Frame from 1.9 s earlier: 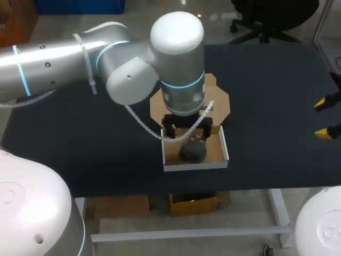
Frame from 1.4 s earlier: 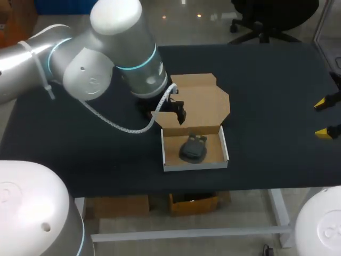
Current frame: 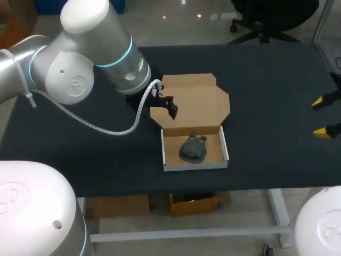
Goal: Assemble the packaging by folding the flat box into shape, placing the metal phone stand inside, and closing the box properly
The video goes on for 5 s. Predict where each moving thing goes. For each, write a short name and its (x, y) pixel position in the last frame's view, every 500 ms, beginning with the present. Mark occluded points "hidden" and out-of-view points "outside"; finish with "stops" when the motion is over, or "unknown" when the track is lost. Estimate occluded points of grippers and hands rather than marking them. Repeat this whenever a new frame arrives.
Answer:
robot's left gripper: (159, 113) (150, 109) (147, 104) (146, 101) (151, 101) (158, 102) (160, 104) (164, 105) stops
robot's right gripper: (318, 117) (314, 108) (307, 98) (300, 91) (294, 87) (292, 83) (289, 78) (288, 76) (288, 76) (287, 75) (285, 73)

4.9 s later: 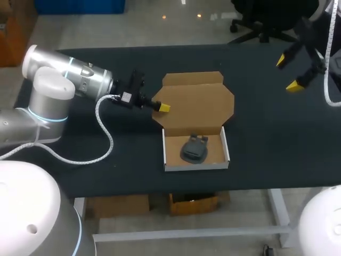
white cardboard box: (194, 121) (194, 121) (194, 121) (194, 122) (194, 125) (194, 128) (194, 130) stops
robot's left gripper: (165, 107) (165, 107) (165, 107) (164, 108) (164, 111) (164, 113) (164, 115) stops
robot's right gripper: (286, 74) (280, 64) (265, 58) (263, 58) (262, 58) (261, 59) (260, 59) (259, 59) (259, 59) (241, 53) (216, 50)

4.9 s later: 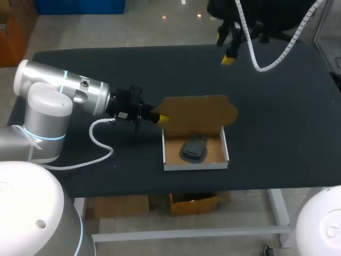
robot's right gripper: (221, 50) (200, 58) (194, 73) (193, 83) (193, 90) (194, 93) (195, 94) (194, 96) stops

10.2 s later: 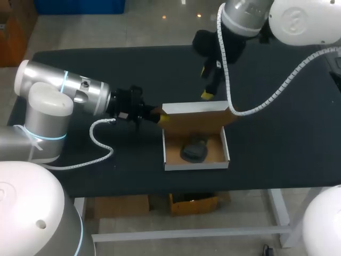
white cardboard box: (195, 135) (195, 135) (195, 135) (194, 141) (194, 147) (194, 150) stops
robot's left gripper: (165, 116) (165, 116) (165, 116) (165, 119) (164, 128) (165, 131) (165, 131) (164, 138) (164, 142) stops
robot's right gripper: (206, 83) (214, 77) (214, 76) (220, 77) (220, 82) (221, 83) (220, 86) (222, 95) (223, 97) (221, 101) (225, 116)

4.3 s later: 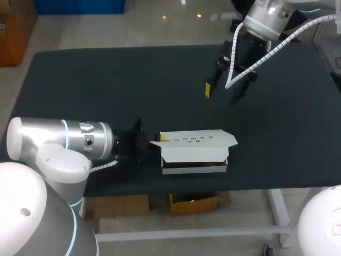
robot's left gripper: (164, 142) (164, 142) (164, 142) (164, 142) (164, 142) (164, 143) (165, 144) (164, 145) (163, 146) (157, 147) (146, 148)
robot's right gripper: (223, 98) (222, 107) (228, 117) (221, 119) (226, 132) (230, 137) (229, 140) (228, 142) stops

